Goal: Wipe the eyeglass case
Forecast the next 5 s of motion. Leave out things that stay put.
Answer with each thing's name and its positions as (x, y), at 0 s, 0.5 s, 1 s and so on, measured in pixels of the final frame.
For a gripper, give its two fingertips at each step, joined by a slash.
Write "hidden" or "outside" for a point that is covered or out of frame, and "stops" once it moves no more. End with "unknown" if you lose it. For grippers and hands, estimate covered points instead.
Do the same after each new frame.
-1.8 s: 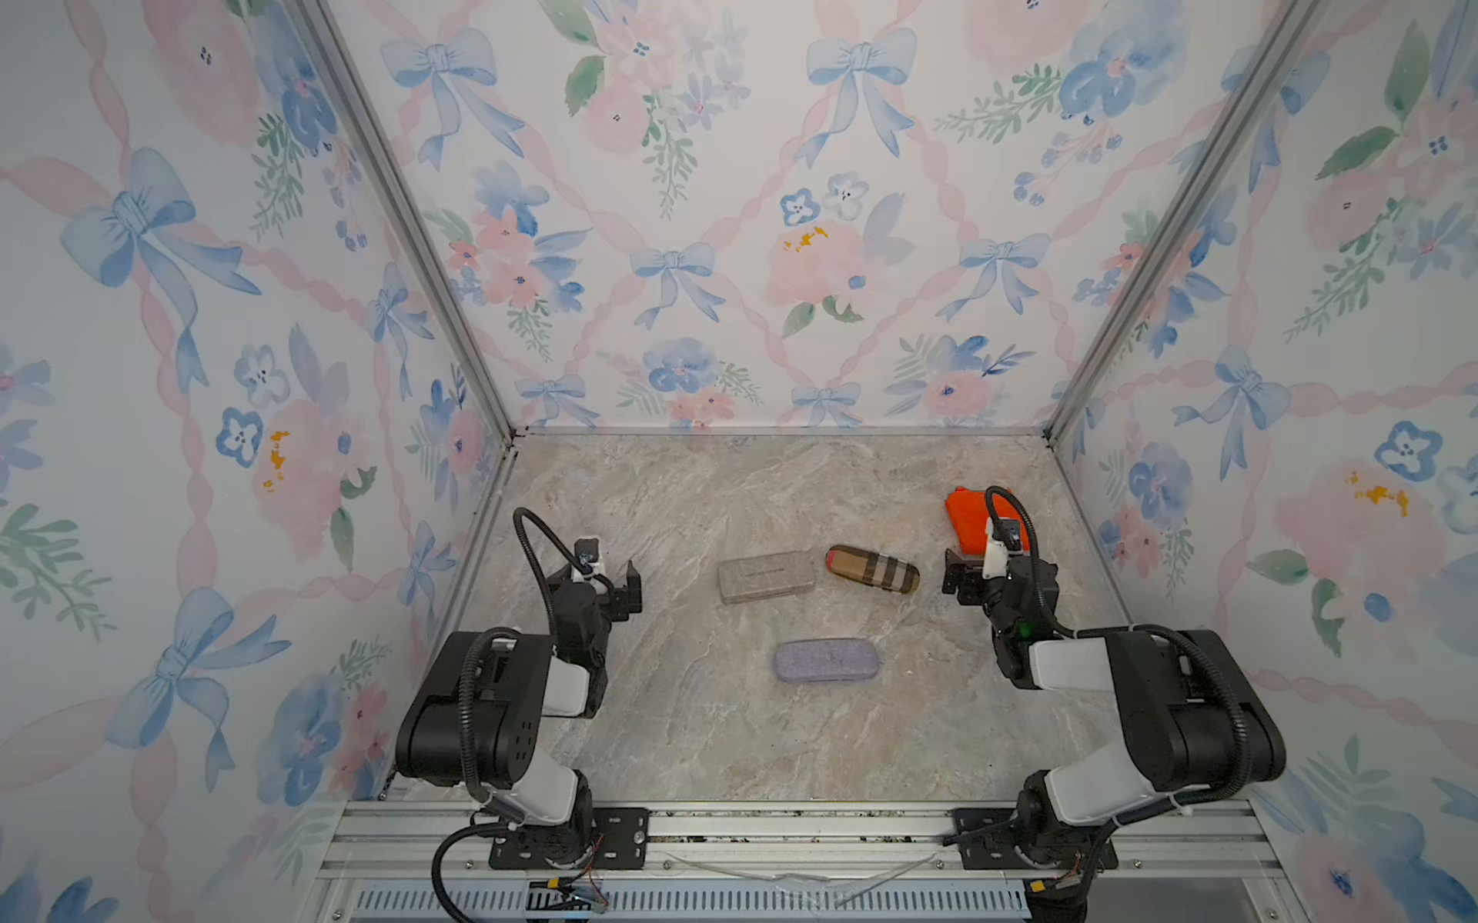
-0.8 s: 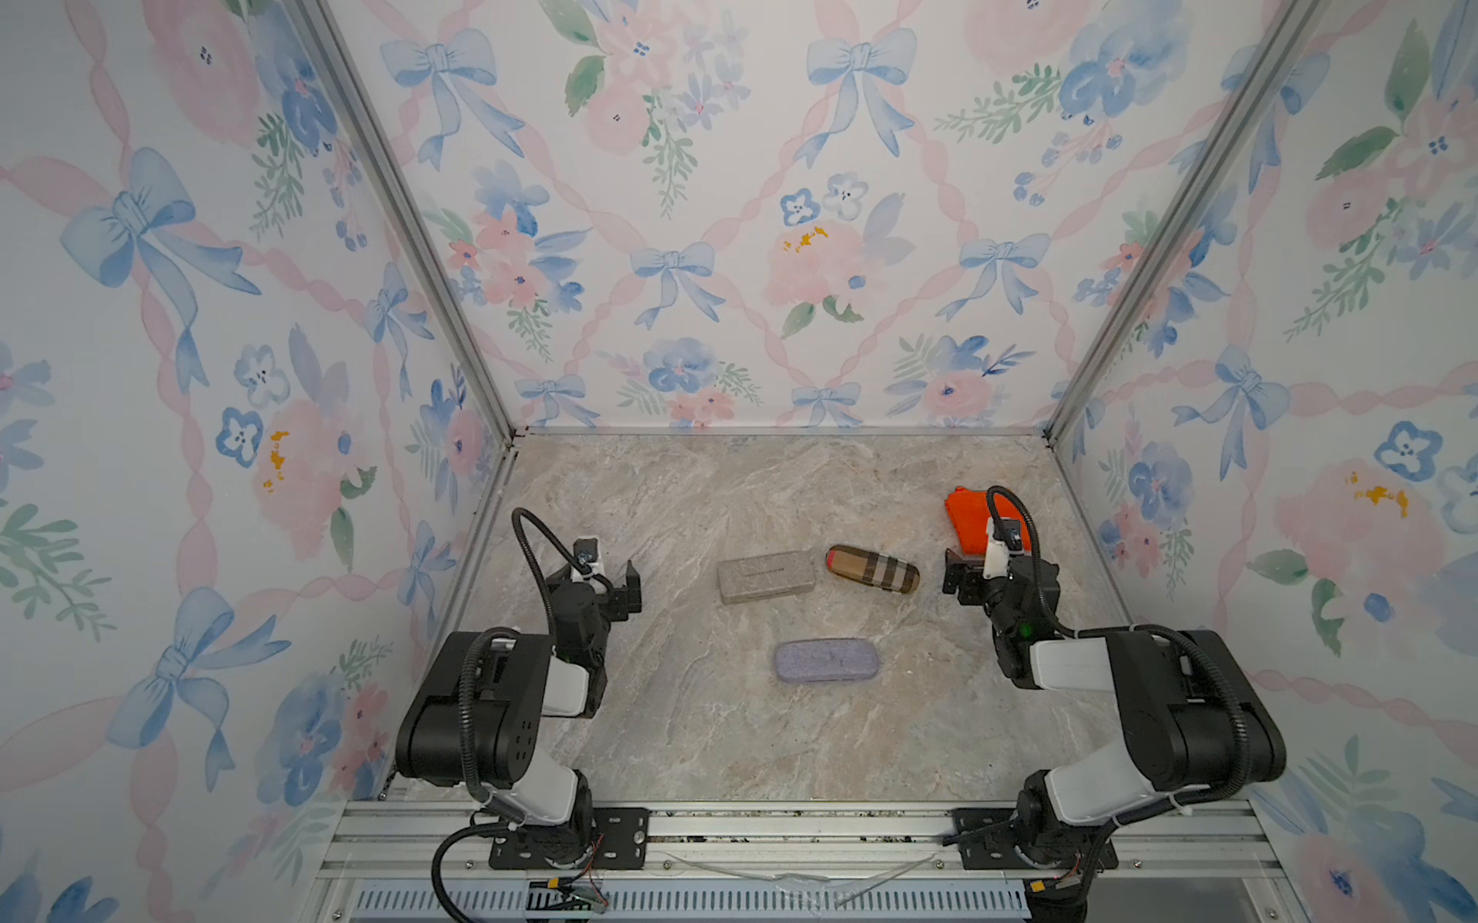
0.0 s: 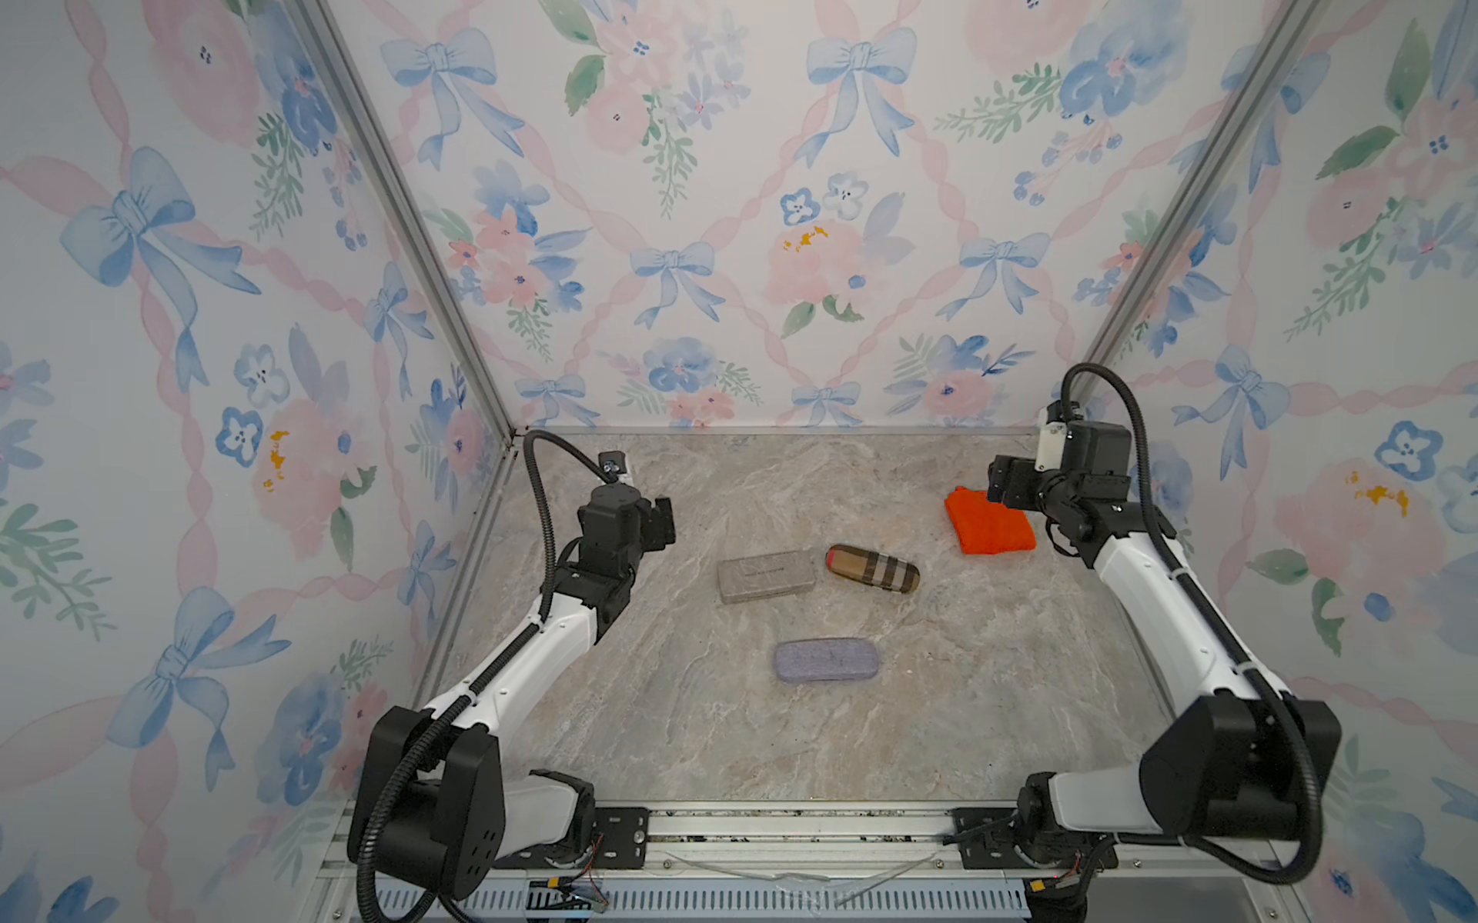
orange cloth: (988, 521) (988, 521) (988, 521) (991, 524) (991, 526) (976, 531) (964, 532) (957, 539) (950, 552) (943, 563) (934, 570)
robot's left gripper: (608, 506)/(660, 501) (650, 509)/(700, 506) (663, 520)/(711, 518) (664, 523)/(712, 520) (658, 517)/(708, 516) (654, 525)/(704, 526) (686, 541)/(730, 547) (795, 603)/(813, 644) (808, 640)/(815, 684) stops
robot's right gripper: (991, 468)/(1046, 474) (941, 523)/(980, 522) (942, 518)/(979, 513) (948, 537)/(983, 531) (957, 539)/(980, 533) (958, 545)/(962, 544) (957, 539)/(959, 539) (967, 548)/(970, 548) (953, 572)/(956, 573) (945, 579)/(948, 579) (938, 580)/(941, 580)

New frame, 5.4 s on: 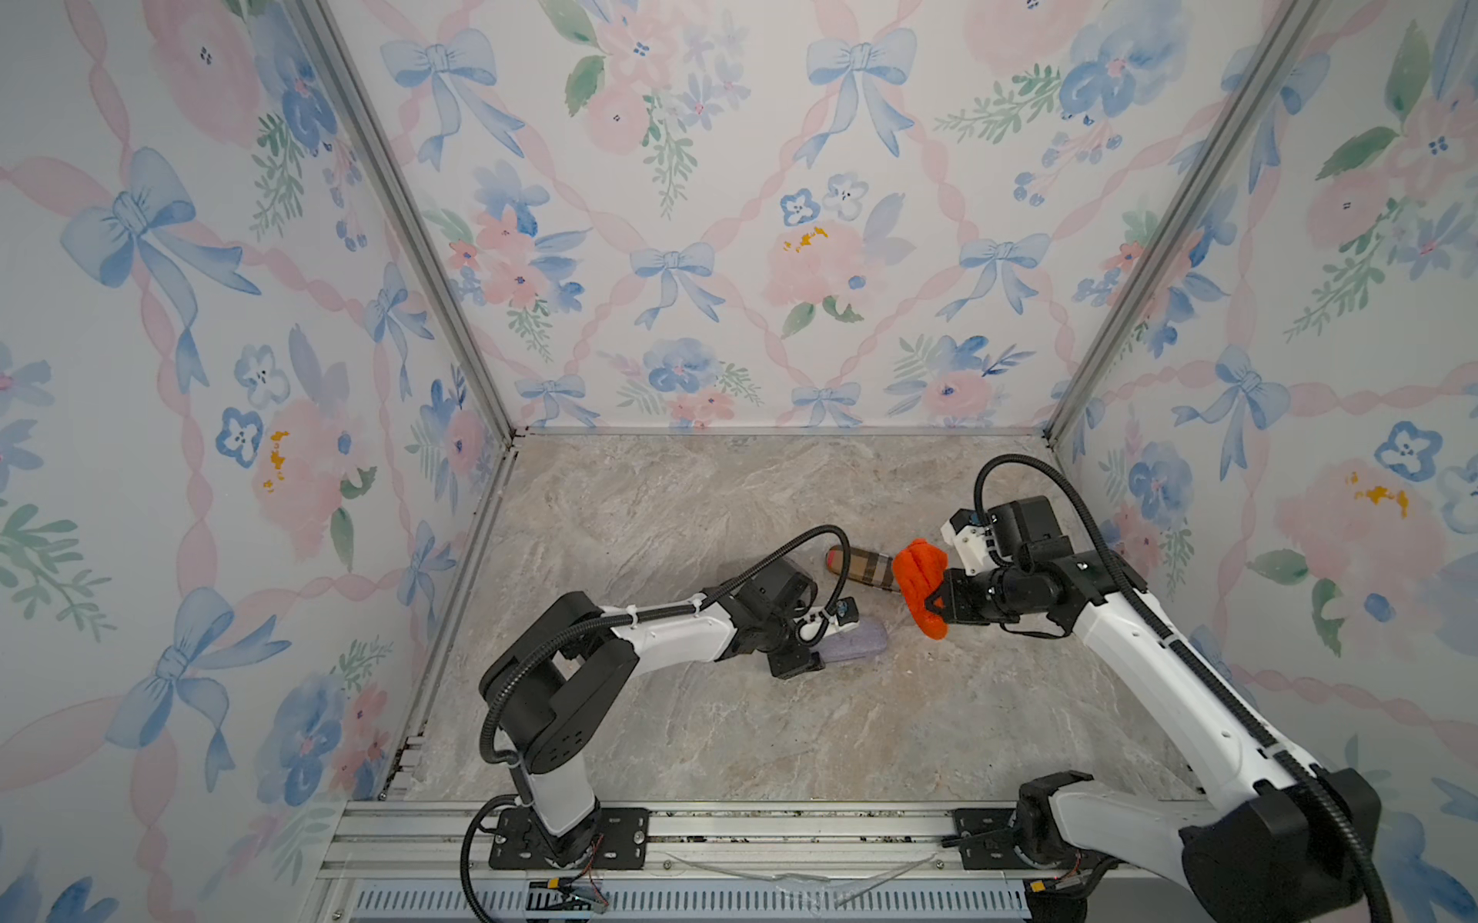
lavender eyeglass case: (838, 644) (845, 630) (843, 626) (842, 622) (840, 620) (838, 618) (834, 613) (836, 586) (833, 600) stops
orange cloth: (924, 588) (888, 610) (880, 597) (872, 587) (862, 587) (862, 583) (885, 571) (921, 524) (883, 523) (834, 549) (819, 560)
robot's left gripper: (811, 633)/(821, 667) (829, 614)/(844, 650) (822, 614)/(838, 650) (829, 614)/(844, 651) (824, 611)/(840, 648) (818, 608)/(835, 644) (809, 605)/(828, 640) (791, 584)/(809, 620) (797, 581)/(804, 616) (806, 585)/(806, 617) (804, 591)/(802, 623)
robot's right gripper: (927, 604)/(930, 604) (855, 622)/(857, 622) (848, 612)/(850, 612) (848, 593)/(849, 593) (846, 592)/(847, 593) (844, 588)/(845, 589) (872, 578)/(873, 579) (915, 532)/(916, 532) (862, 512)/(863, 513) (845, 567)/(846, 568) (840, 577)/(841, 578)

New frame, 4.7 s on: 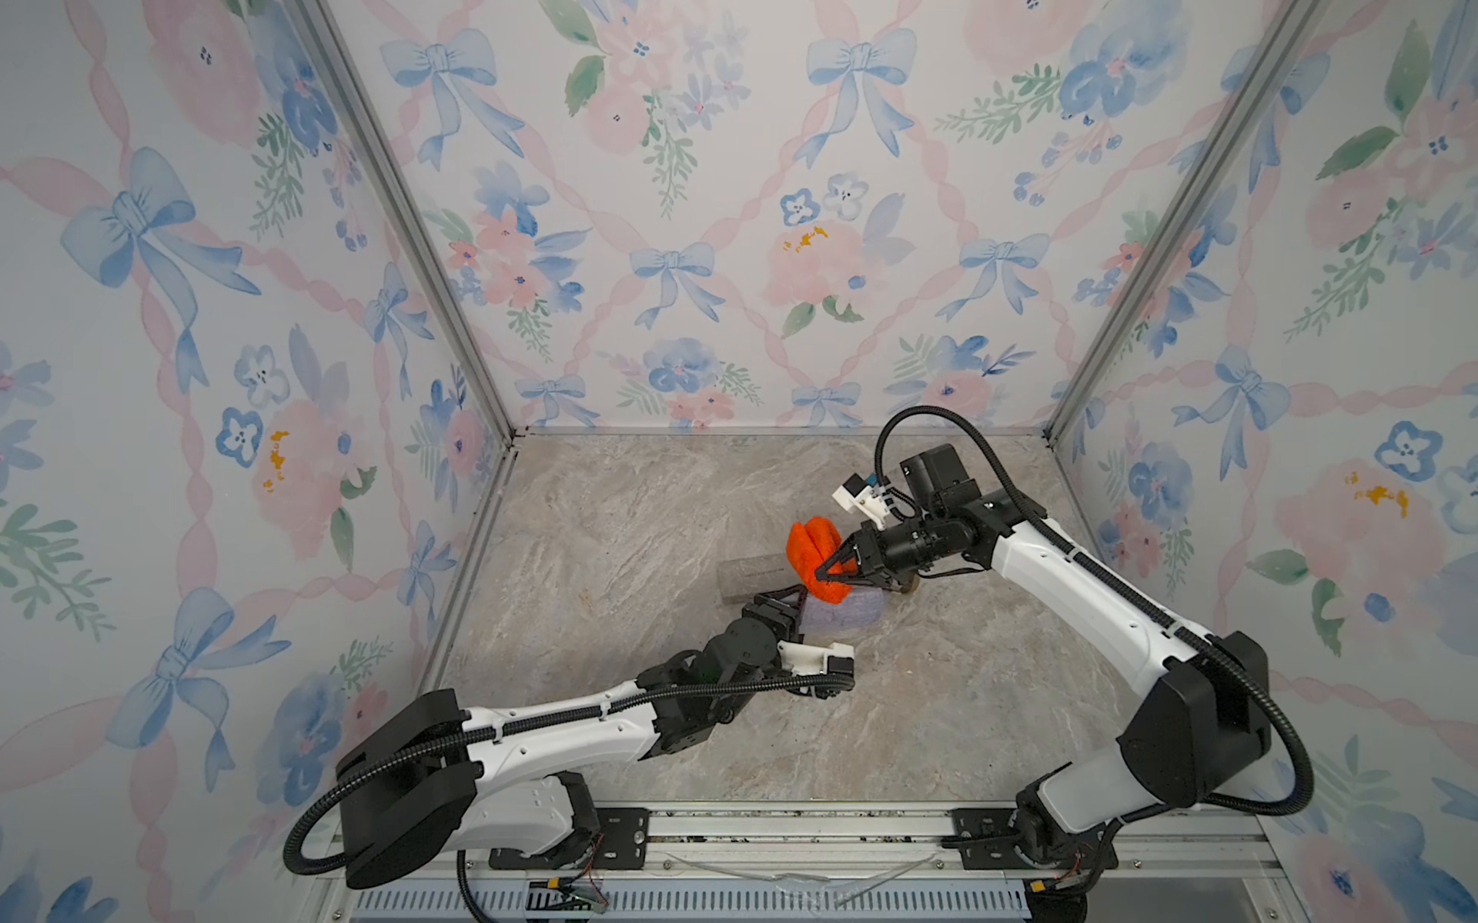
lavender eyeglass case: (834, 609) (832, 612) (830, 613) (829, 611) (831, 612) (824, 583) (812, 540) (820, 554) stops
orange cloth: (820, 558) (818, 562) (811, 563) (801, 562) (825, 563) (889, 555) (891, 543) (862, 545) (855, 550) (859, 538) (878, 508)
robot's left gripper: (804, 587)/(803, 620) (804, 592)/(801, 624) (804, 592)/(802, 624) (800, 592)/(799, 625) (801, 596)/(799, 629) (789, 582)/(797, 617) (793, 552)/(819, 580) (803, 570)/(827, 590) (805, 584)/(827, 604) (799, 590)/(822, 607) (798, 583)/(817, 596)
robot's right gripper: (818, 578)/(820, 578) (842, 581)/(844, 582) (832, 581)/(834, 582) (831, 577)/(833, 578) (819, 584)/(821, 585) (897, 584)/(899, 584) (868, 588)/(870, 586) (858, 556)/(860, 555) (857, 550)/(859, 549) (858, 541)/(860, 540) (838, 554)/(839, 553)

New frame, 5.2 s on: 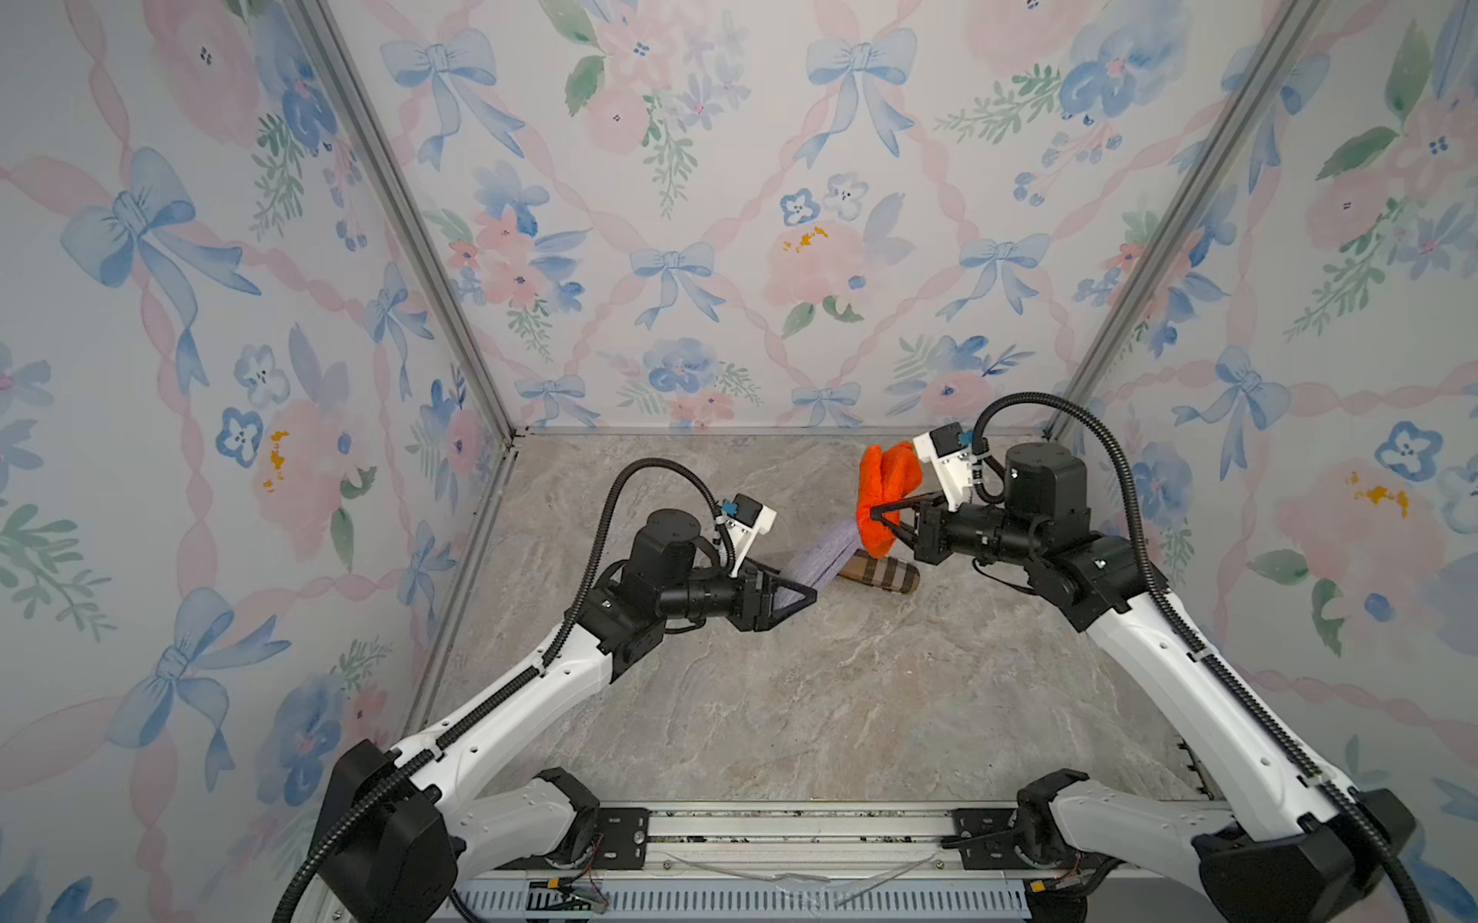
lavender eyeglass case: (820, 558) (820, 560) (820, 562) (820, 566) (820, 579) (818, 587) (809, 580) (796, 560) (797, 570) (792, 572) (792, 540)
orange cloth: (887, 494) (883, 496) (880, 499) (871, 501) (851, 504) (838, 511) (848, 514) (865, 517) (854, 525) stops
robot's left gripper: (794, 584)/(814, 597) (800, 584)/(814, 613) (791, 585)/(806, 612) (791, 583)/(807, 608) (786, 595)/(802, 618) (784, 598)/(799, 624) (773, 590)/(789, 616) (765, 571)/(784, 594) (773, 584)/(791, 609) (764, 594)/(782, 619) (765, 531)/(785, 549)
robot's right gripper: (872, 513)/(874, 512) (898, 502)/(899, 502) (877, 528)/(877, 528) (867, 525)/(868, 525) (850, 530)/(851, 531) (839, 529)/(839, 530) (855, 535)/(855, 536) (864, 543)/(865, 544) (854, 535)/(855, 536) (836, 534)/(837, 535) (895, 557)/(896, 557)

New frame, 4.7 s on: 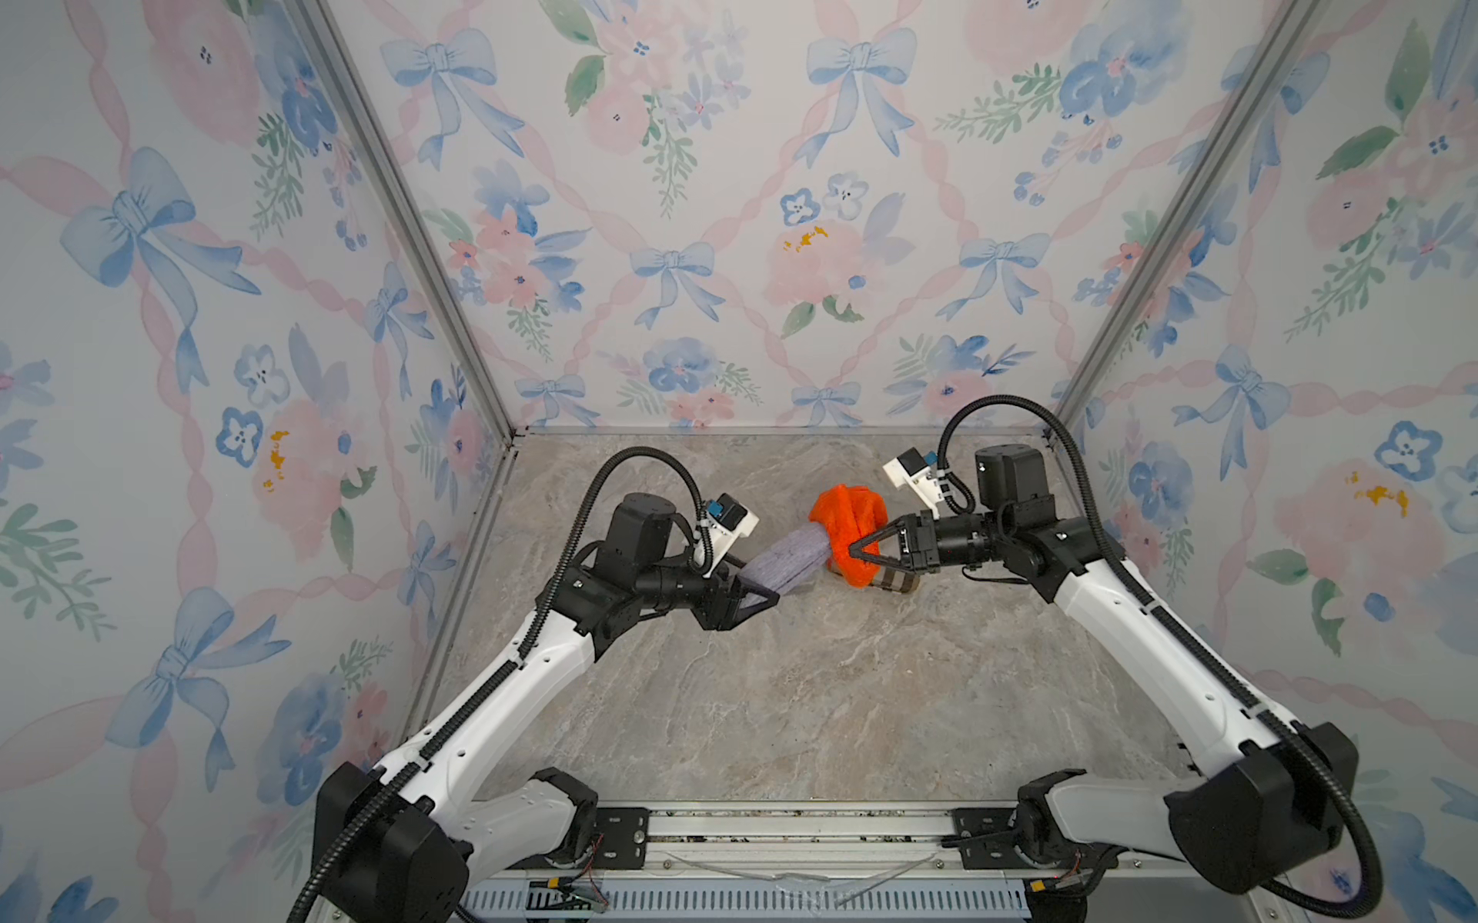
lavender eyeglass case: (783, 563) (800, 519) (813, 488) (811, 492) (810, 501) (806, 510) (799, 508) (788, 504) (779, 497) (771, 487) (789, 554)
orange cloth: (850, 531) (844, 525) (845, 512) (860, 474) (848, 507) (843, 519) (857, 467) (844, 473) (812, 509) (799, 520) (863, 490)
robot's left gripper: (755, 575)/(775, 597) (781, 523)/(796, 533) (798, 522)/(813, 529) (798, 535)/(810, 541) (794, 542)/(804, 551) (794, 542)/(805, 547) (787, 546)/(798, 552) (776, 538)/(787, 543) (769, 534)/(781, 535) (766, 507)/(777, 503) (771, 582)/(787, 575)
robot's right gripper: (851, 552)/(851, 552) (874, 557)/(874, 557) (826, 523)/(827, 521) (822, 518)/(823, 516) (834, 505)/(834, 503) (820, 537)/(821, 536) (817, 537)/(817, 535) (810, 519)/(810, 518) (787, 537)/(787, 536) (766, 548)/(765, 547) (847, 495)/(847, 493)

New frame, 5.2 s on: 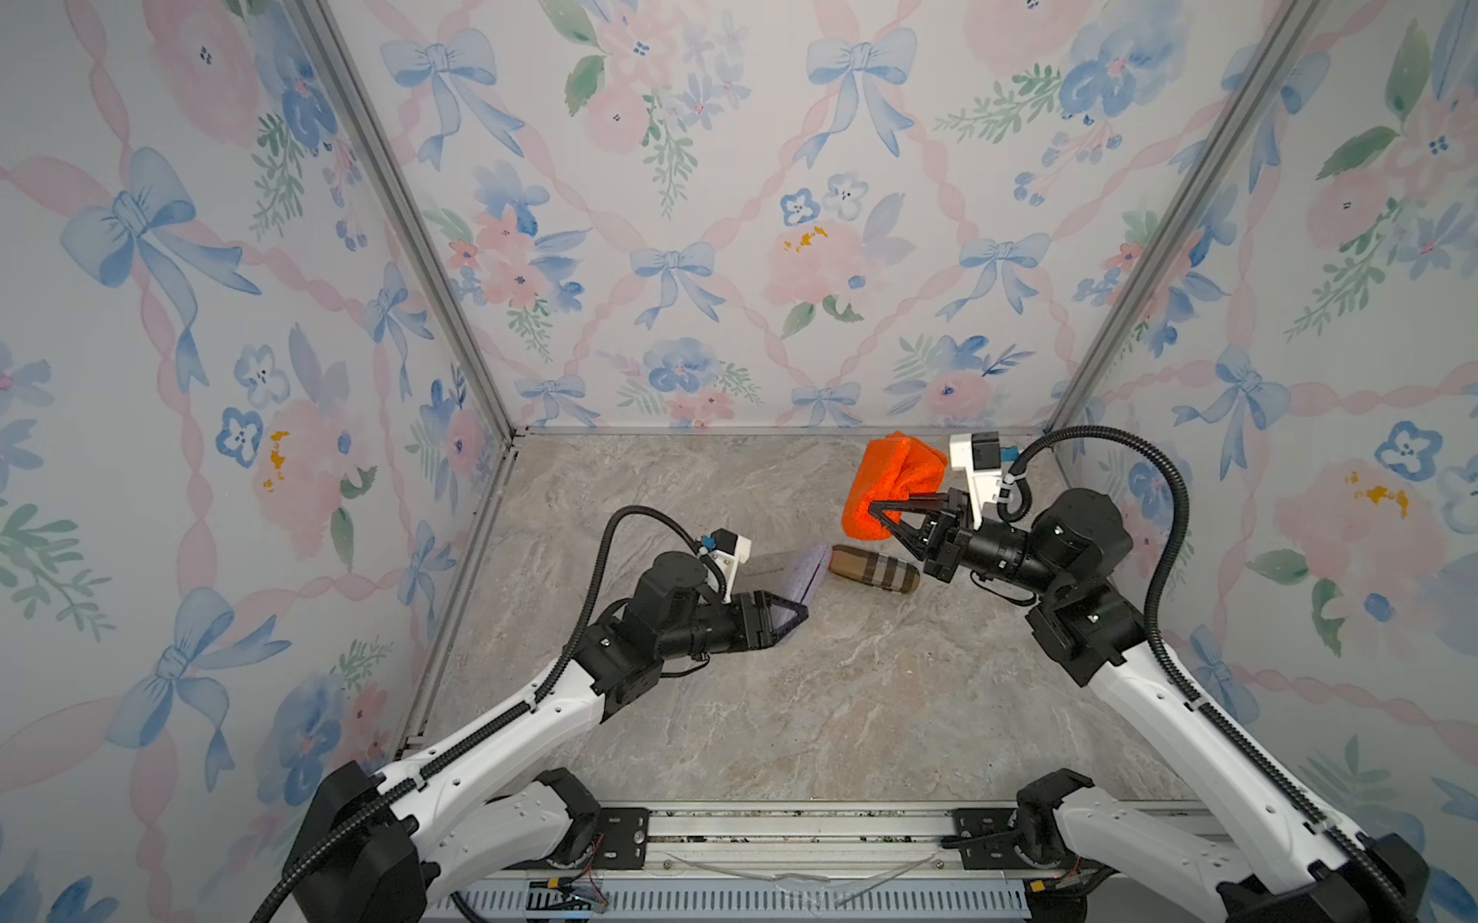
lavender eyeglass case: (799, 588) (772, 657) (775, 680) (778, 704) (778, 701) hidden (764, 691) (774, 684) stops
orange cloth: (891, 482) (892, 534) (903, 545) (915, 556) (922, 564) (923, 567) (909, 563) (895, 551) stops
robot's left gripper: (779, 618)/(803, 613) (752, 693)/(786, 684) (758, 704)/(791, 689) (750, 724)/(797, 703) (770, 730)/(822, 705) (810, 717)/(863, 697) (758, 653)/(807, 680) (733, 671)/(772, 708) (738, 675)/(777, 709) (733, 685)/(772, 715) (741, 687)/(773, 710)
robot's right gripper: (870, 505)/(871, 504) (871, 552)/(872, 551) (887, 560)/(888, 559) (896, 571)/(897, 570) (905, 581)/(906, 580) (907, 584)/(908, 583) (891, 576)/(893, 575) (871, 567)/(872, 566) stops

